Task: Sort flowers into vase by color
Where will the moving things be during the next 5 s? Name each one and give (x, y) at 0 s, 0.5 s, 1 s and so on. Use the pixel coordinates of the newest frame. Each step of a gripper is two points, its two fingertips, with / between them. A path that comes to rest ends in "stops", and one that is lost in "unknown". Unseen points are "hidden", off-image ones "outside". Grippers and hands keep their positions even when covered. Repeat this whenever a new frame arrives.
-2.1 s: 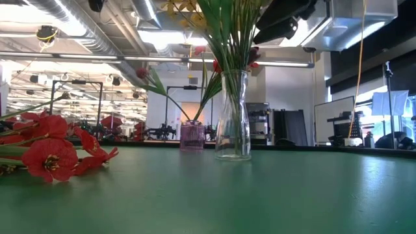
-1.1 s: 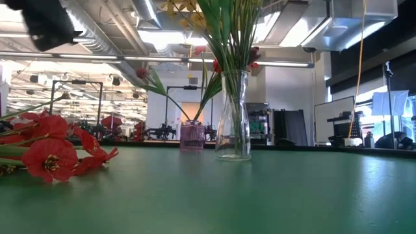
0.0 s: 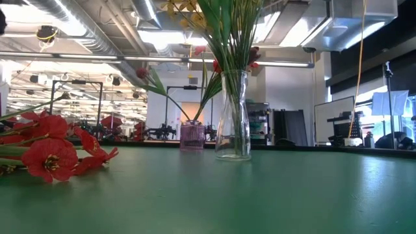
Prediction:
red flower bunch: (44, 147) (46, 146) (48, 146) (149, 44) (187, 4) (183, 5) (178, 17) (177, 26) (182, 35) (190, 52) (194, 63)
robot's left gripper: outside outside outside (92, 42)/(92, 41) outside outside (178, 31)/(178, 31) (183, 43)/(183, 42) (187, 43)/(187, 43) (194, 64)/(194, 63) (197, 73)/(198, 72)
robot's right gripper: outside outside outside outside (321, 6)/(321, 14) (313, 26)/(316, 30) (293, 14)/(295, 19) (280, 1)/(279, 11) (285, 16)/(285, 26) (284, 26)/(284, 36) (283, 27)/(284, 37)

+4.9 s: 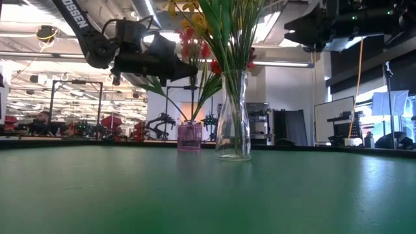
red flower bunch: (194, 61) (196, 69) (194, 73) stops
robot's left gripper: (196, 71)/(197, 70) (196, 84)/(199, 80) (188, 86)/(193, 79) (173, 58)/(177, 50) (127, 5)/outside outside (107, 22)/(107, 21) (116, 56)/(116, 56) stops
robot's right gripper: (284, 26)/(284, 36) (282, 31)/(282, 41) (282, 34)/(283, 43) (282, 35)/(283, 44) (297, 22)/(299, 29) (330, 20)/(330, 23) (321, 53)/(321, 54) (316, 73)/(316, 73) (317, 77)/(317, 78) stops

